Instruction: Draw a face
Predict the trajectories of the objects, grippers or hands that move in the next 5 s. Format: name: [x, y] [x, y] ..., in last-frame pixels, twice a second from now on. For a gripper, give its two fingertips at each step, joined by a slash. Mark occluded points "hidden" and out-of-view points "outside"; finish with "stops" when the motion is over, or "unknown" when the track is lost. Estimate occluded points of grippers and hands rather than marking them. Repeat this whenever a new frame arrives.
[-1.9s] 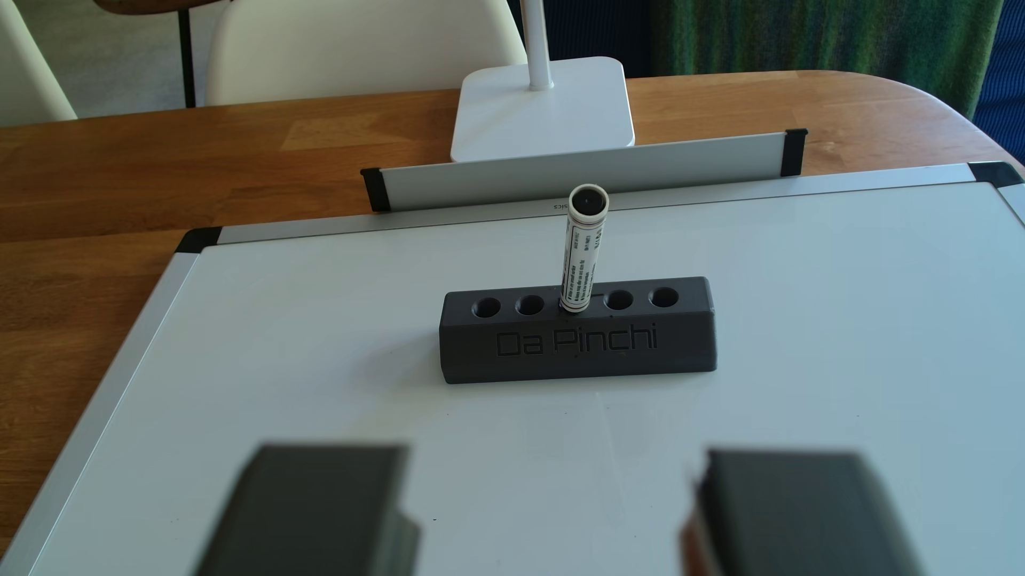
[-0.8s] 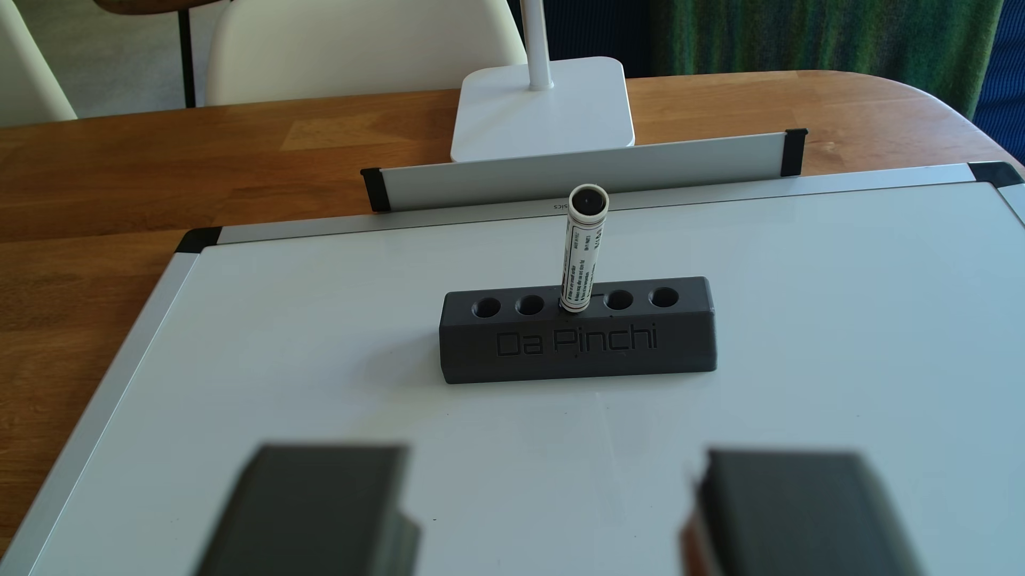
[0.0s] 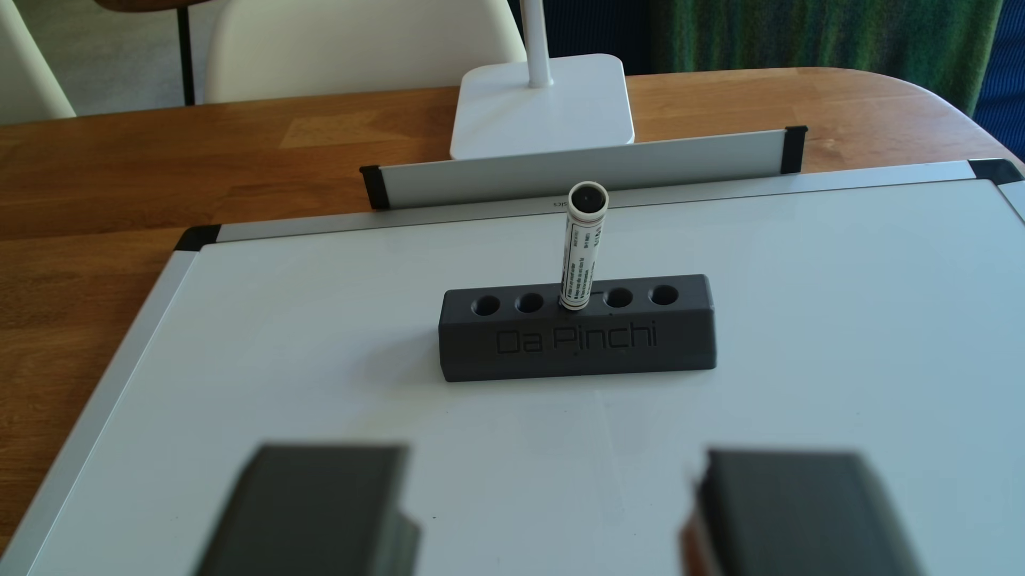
whiteboard marker: [581, 253] [581, 253] [581, 256] [583, 248] [565, 291] [551, 343] [553, 433] [527, 489] [489, 505] [477, 453] [475, 422]

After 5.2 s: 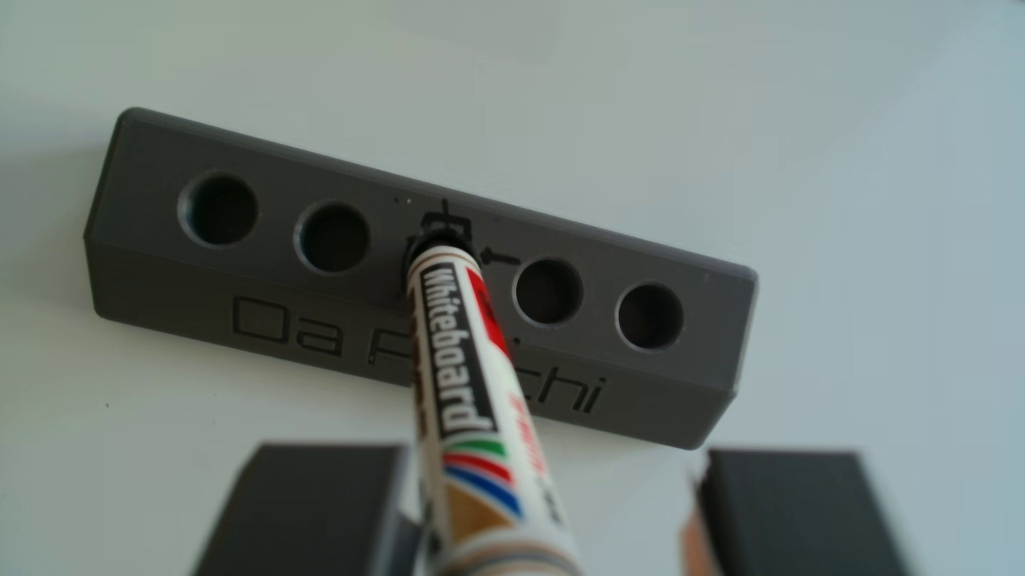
whiteboard marker: [474, 410] [476, 411] [506, 355] [523, 359] [539, 362] [552, 367] [549, 373] [549, 373] [528, 381] [528, 381] [541, 376]
black two-finger gripper: [400, 450]/[713, 454] [400, 450]/[713, 454] [400, 450]/[713, 454] [400, 450]/[712, 454] [400, 450]/[710, 453] [400, 450]/[710, 453] [400, 450]/[710, 453] [400, 450]/[710, 453] [434, 450]/[679, 453] [437, 450]/[676, 453] [453, 451]/[649, 453]

